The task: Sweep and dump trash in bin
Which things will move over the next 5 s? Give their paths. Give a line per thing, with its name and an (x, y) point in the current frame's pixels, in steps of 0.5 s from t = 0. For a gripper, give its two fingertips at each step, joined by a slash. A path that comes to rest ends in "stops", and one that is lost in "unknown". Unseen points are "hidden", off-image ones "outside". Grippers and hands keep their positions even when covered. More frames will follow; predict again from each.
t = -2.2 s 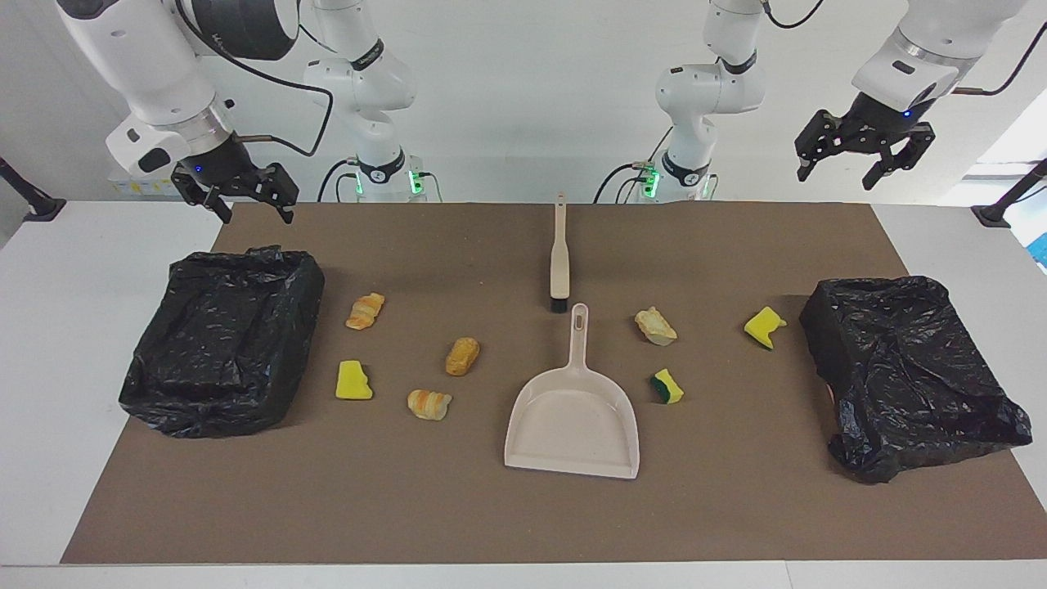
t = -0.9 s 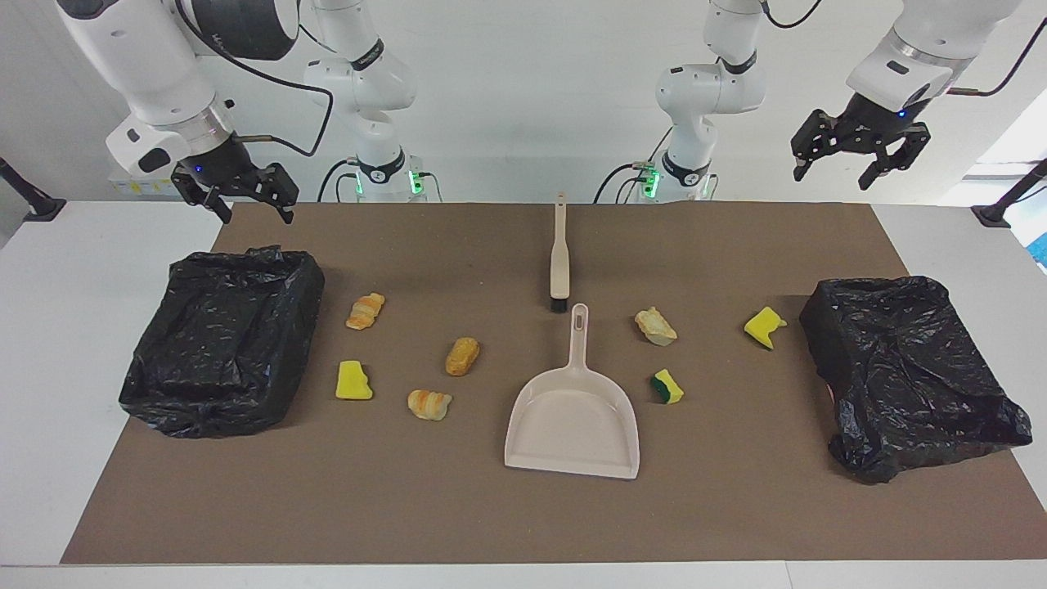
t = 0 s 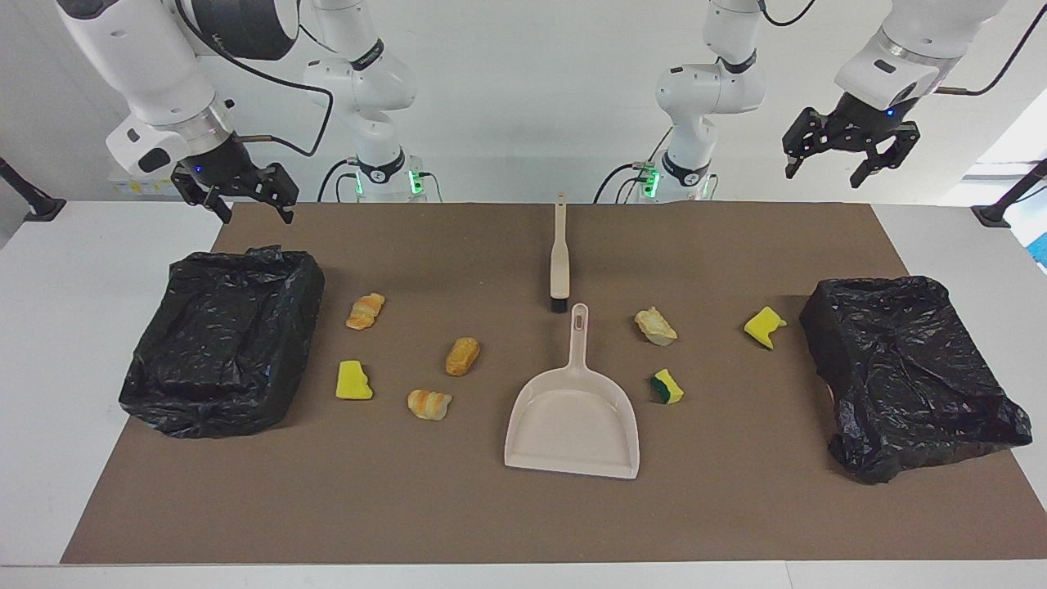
robot's left gripper: (793, 174)/(854, 182) (781, 173)/(841, 182) (752, 174)/(811, 185) (723, 181)/(780, 192) (669, 197)/(722, 207) (608, 210)/(655, 220) (576, 209)/(618, 220) (548, 223)/(585, 232) (548, 225)/(580, 233) (561, 231)/(571, 234) (568, 225)/(579, 227)

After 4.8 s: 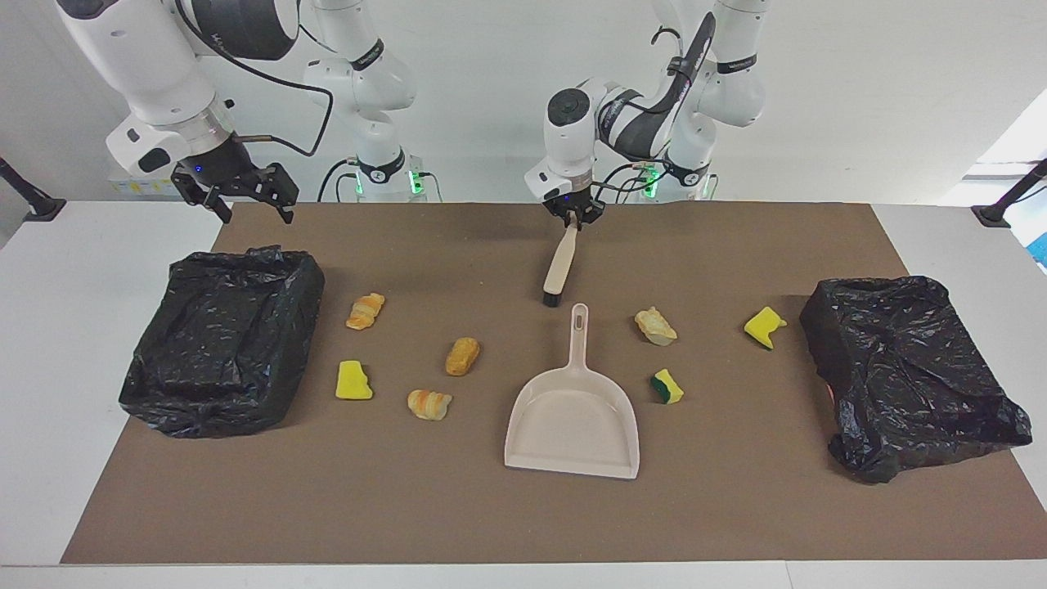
beige hand brush: (563, 257) (576, 250) (617, 246) (682, 253) (747, 273) (774, 287) (755, 293) (702, 293) (687, 290) stops
notched yellow sponge piece: (764, 326) (764, 326) (764, 326) (764, 326) (764, 326) (763, 327) (746, 330) (692, 334) (677, 342) stops
robot's left gripper: (567, 226)/(578, 229) (575, 218)/(585, 220) (612, 205)/(624, 206) (665, 213)/(678, 212) (728, 239)/(741, 235) (749, 261)/(761, 256) (737, 264)/(748, 260) (666, 263)/(677, 261) (672, 255)/(684, 252) stops
robot's right gripper: (231, 219)/(288, 220) (231, 219)/(288, 220) (231, 219)/(288, 220) (232, 219)/(289, 219) (243, 220)/(300, 220) (337, 266)/(391, 265) (460, 309)/(509, 312) (541, 323)/(576, 327) (549, 339)/(585, 342) (561, 338)/(594, 340) (568, 344)/(584, 345)

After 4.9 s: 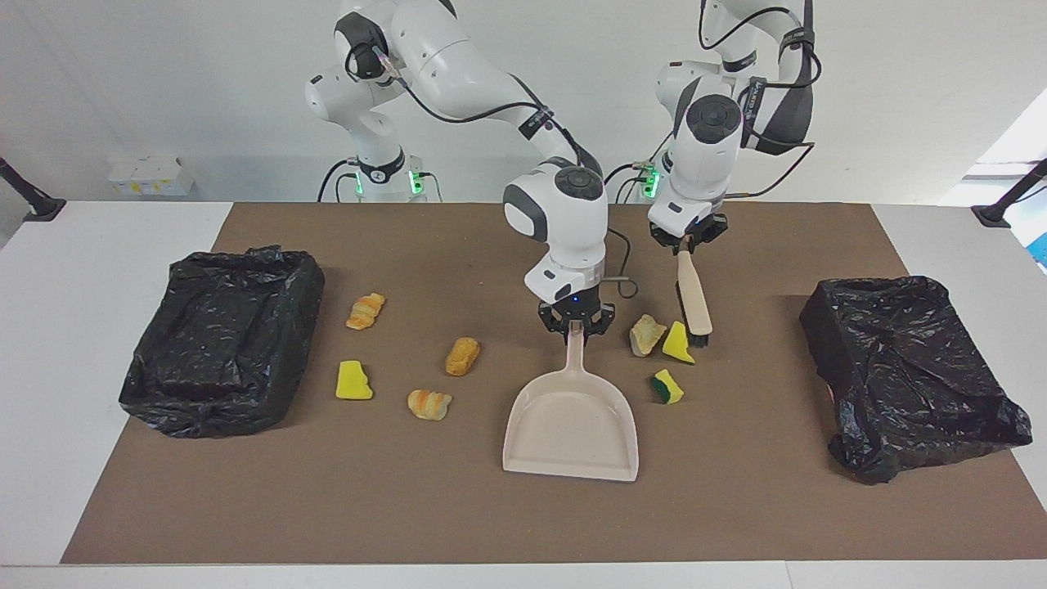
beige hand brush: (690, 288) (702, 294) (701, 298) (702, 296) (712, 289) (713, 286) (681, 287) (620, 291) (580, 287) (657, 320) (730, 350)
beige dustpan: (571, 412) (570, 412) (543, 407) (527, 381) (523, 345) stops
notched yellow sponge piece: (677, 342) (679, 342) (679, 342) (679, 342) (679, 342) (679, 342) (670, 341) (599, 335) (543, 328) (536, 335) (532, 339)
pale beige food chunk: (646, 335) (646, 335) (646, 335) (646, 335) (646, 335) (646, 335) (639, 334) (585, 321) (545, 308) (548, 316) (550, 321)
robot's left gripper: (676, 252)/(689, 251) (690, 257)/(703, 256) (683, 265)/(696, 263) (681, 263)/(693, 261) (685, 262)/(695, 257) (684, 261)/(694, 256) (663, 260)/(674, 257) (607, 259)/(619, 259) (568, 251)/(580, 252) (623, 280)/(635, 280) (703, 314)/(715, 312)
robot's right gripper: (568, 344)/(584, 345) (557, 348)/(583, 349) (529, 344)/(544, 343) (479, 322)/(492, 314) (468, 317)/(473, 304) (466, 319)/(468, 306) (466, 326)/(468, 313) stops

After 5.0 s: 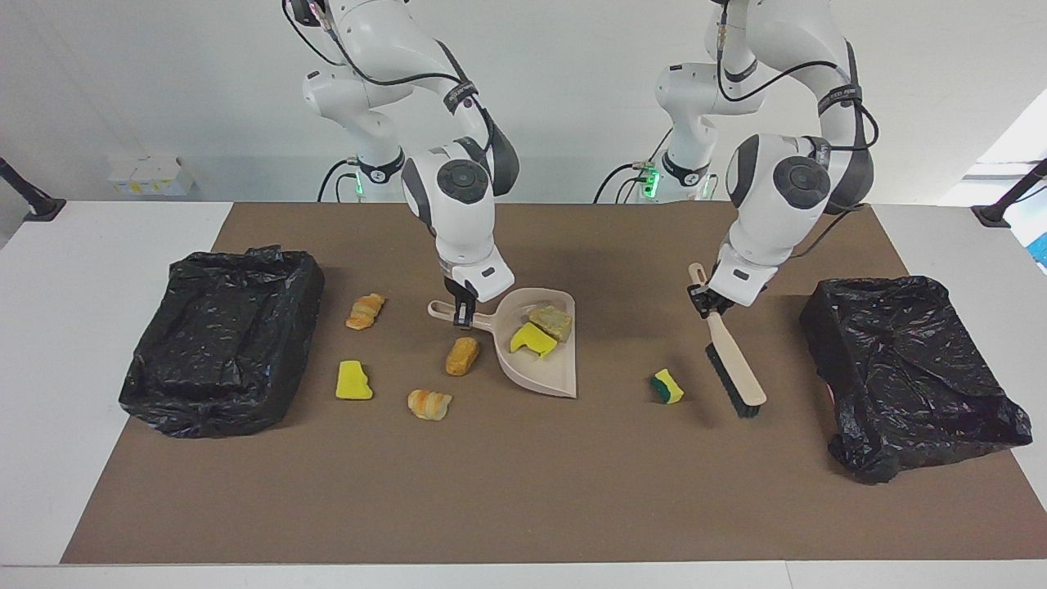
beige hand brush: (730, 350) (725, 364) (650, 339) (593, 319) (588, 309) (586, 304) (564, 297) (557, 258) (568, 233) (578, 220) (573, 252)
notched yellow sponge piece: (532, 339) (532, 339) (532, 339) (530, 338) (522, 337) (521, 338) (517, 336) (519, 330) (520, 330) (513, 330) (505, 332)
pale beige food chunk: (550, 321) (550, 321) (550, 321) (549, 320) (545, 319) (544, 320) (543, 318) (546, 320) (546, 315) (539, 313) (530, 314)
small green and yellow sponge piece: (666, 386) (666, 386) (624, 366) (563, 347) (560, 342) (558, 338) (537, 334) (538, 312) (573, 311) (569, 308) (559, 308)
robot's left gripper: (702, 314)/(714, 312) (712, 330)/(724, 329) (652, 306)/(664, 308) (586, 286)/(598, 290) (589, 274)/(602, 276) (587, 270)/(599, 272) (558, 269)/(570, 271) (551, 227)/(563, 227) (561, 202)/(572, 201) (563, 188)/(574, 187) (562, 221)/(572, 219)
robot's right gripper: (467, 329)/(469, 316) (467, 329)/(469, 316) (467, 329)/(470, 316) (467, 329)/(469, 316) (465, 330)/(468, 317) (465, 330)/(468, 318) (465, 330)/(468, 318) (465, 330)/(468, 318) (465, 330)/(468, 318) (460, 332)/(463, 319) (447, 337)/(449, 324)

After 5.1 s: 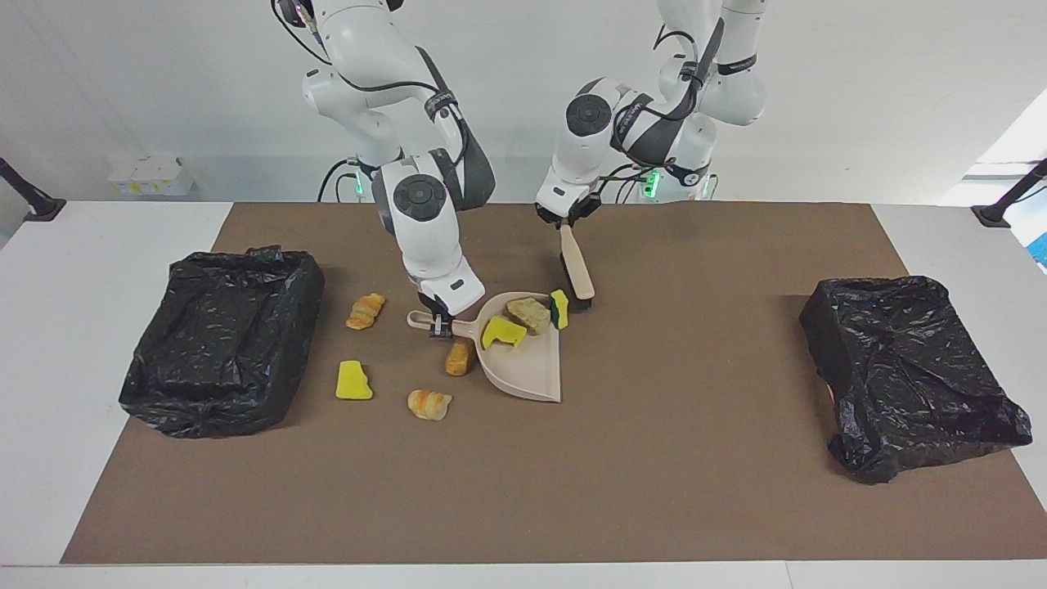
beige hand brush: (573, 257) (543, 265) (550, 250) (556, 231) (550, 218) stops
beige dustpan: (505, 344) (515, 345) (517, 342) (518, 343) (502, 342) (426, 325) (343, 305) (260, 295) (192, 293) (154, 299) (138, 305)
notched yellow sponge piece: (504, 332) (509, 357) (512, 360) (511, 360) (494, 358) (421, 345) (339, 329) (253, 318) (185, 315) (172, 331) (197, 354)
pale beige food chunk: (528, 314) (520, 339) (522, 332) (521, 332) (506, 330) (433, 316) (350, 298) (268, 287) (205, 285) (190, 298) (212, 314)
small green and yellow sponge piece: (558, 308) (536, 319) (537, 310) (536, 306) (519, 302) (444, 286) (359, 268) (281, 258) (221, 257) (205, 269) (220, 286)
robot's left gripper: (558, 226)/(568, 224) (529, 236)/(541, 236) (540, 217)/(551, 217) (547, 197)/(558, 196) (536, 190)/(547, 189) (537, 195)/(547, 194) (539, 195)/(549, 194) (539, 201)/(550, 200) (533, 207)/(559, 205) (536, 220)/(579, 221) (616, 224)/(667, 228)
robot's right gripper: (449, 336)/(451, 323) (456, 337)/(459, 324) (459, 335)/(461, 322) (459, 335)/(462, 322) (438, 332)/(441, 319) (380, 328)/(383, 313) (287, 318)/(289, 303) (172, 297)/(176, 282) (108, 282)/(113, 267) (67, 274)/(75, 259) (61, 269)/(71, 254)

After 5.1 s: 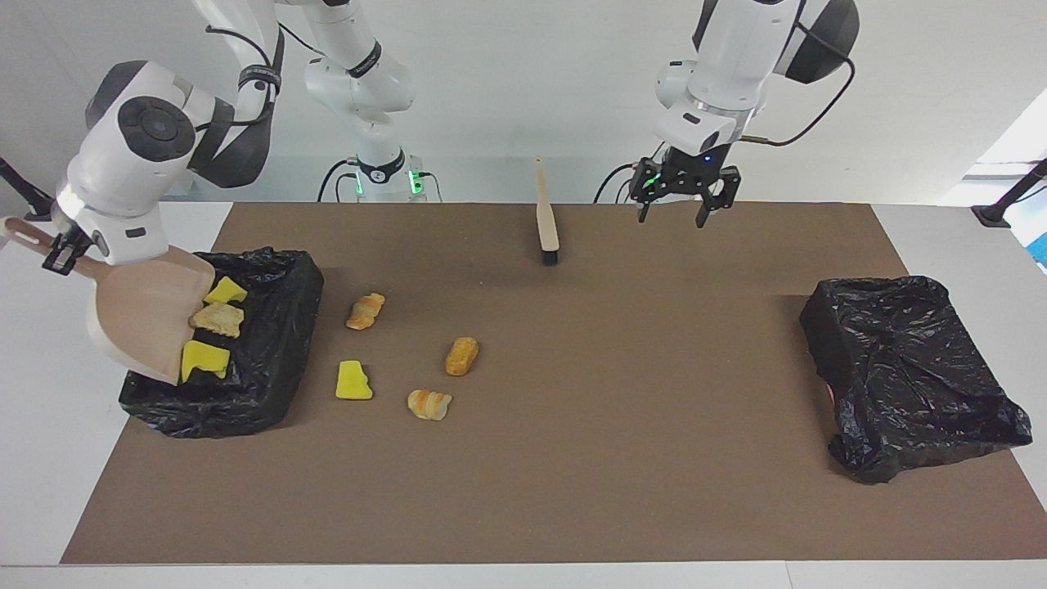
beige dustpan: (134, 306) (145, 295) (200, 293) (284, 314) (362, 346) (437, 370) (522, 395) (558, 392) stops
robot's left gripper: (641, 220)/(694, 224) (732, 195)/(790, 200) (738, 197)/(796, 201) (780, 188)/(837, 191) (803, 191)/(862, 193) (804, 188)/(863, 191) (790, 184)/(851, 189) (817, 182)/(877, 185) (815, 181)/(875, 184) (815, 182)/(875, 185) (809, 220)/(872, 225)
robot's right gripper: (54, 265)/(64, 249) (48, 249)/(56, 232) (121, 259)/(128, 243) (211, 274)/(223, 262) (317, 279)/(334, 272) (426, 299)/(443, 297) (510, 325)/(527, 324) (545, 328)/(564, 327) (526, 306)/(573, 306) (514, 241)/(560, 241) (518, 196)/(559, 197)

